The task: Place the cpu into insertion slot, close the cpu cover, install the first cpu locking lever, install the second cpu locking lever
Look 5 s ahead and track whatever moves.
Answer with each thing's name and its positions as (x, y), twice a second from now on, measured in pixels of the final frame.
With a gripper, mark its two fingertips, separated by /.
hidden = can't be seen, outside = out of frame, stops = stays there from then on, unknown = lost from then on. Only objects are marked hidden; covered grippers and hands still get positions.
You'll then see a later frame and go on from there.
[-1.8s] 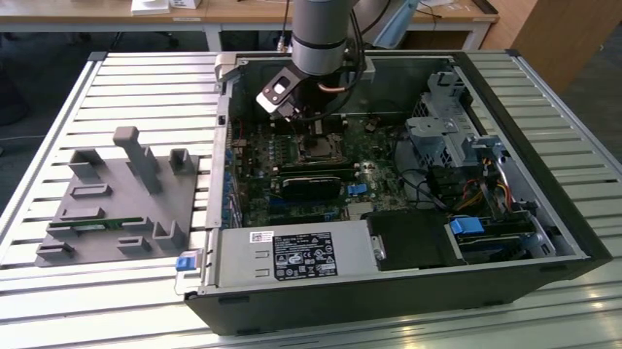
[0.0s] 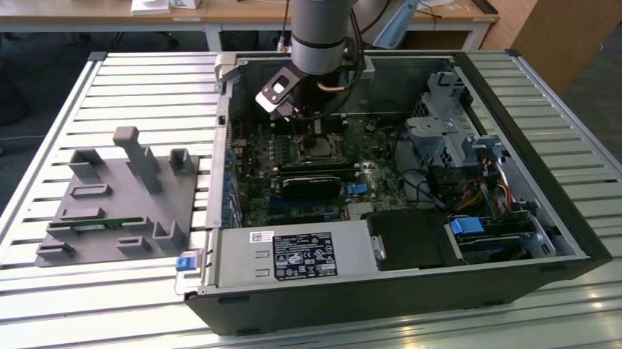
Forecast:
gripper: (310, 148)/(310, 148) (309, 149)/(309, 149) (309, 150)/(309, 150) (313, 150)/(313, 150) (318, 151)/(318, 151) (323, 150)/(322, 150) (322, 146)/(322, 146) (315, 147)/(315, 147) (311, 147)/(311, 147) stops

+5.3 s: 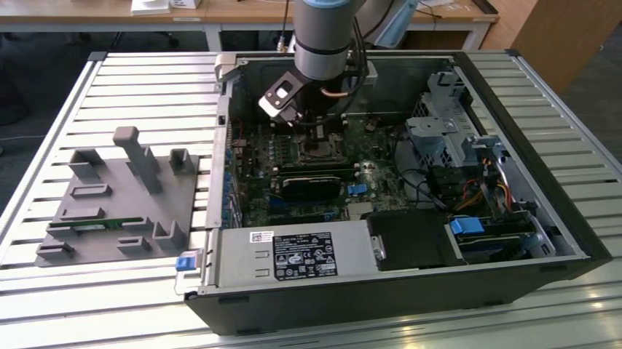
gripper: (311, 152)/(311, 152) (312, 151)/(312, 150) (312, 147)/(312, 147) (312, 144)/(312, 144) (312, 142)/(312, 142) (312, 145)/(312, 145) (314, 146)/(314, 146) (318, 146)/(318, 146) (321, 146)/(321, 145) (321, 145)/(321, 145) (322, 140)/(322, 140)

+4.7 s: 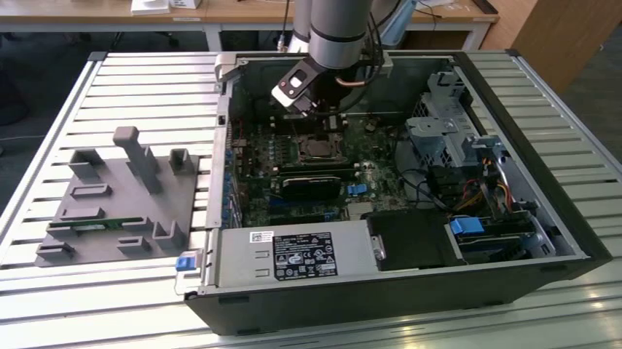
gripper: (321, 143)/(321, 143) (322, 138)/(322, 138) (323, 132)/(323, 131) (323, 125)/(323, 125) stops

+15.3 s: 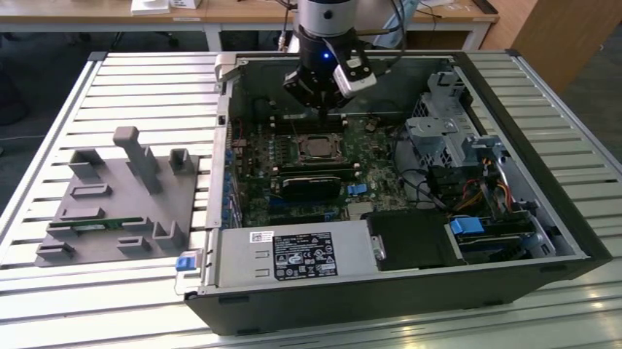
gripper: (322, 127)/(322, 127) (321, 127)/(320, 127) (320, 127)/(319, 127) (315, 128)/(315, 128) (306, 129)/(305, 129) (300, 130)/(300, 130) (297, 132)/(297, 132) (292, 132)/(292, 132) (288, 132)/(288, 132) stops

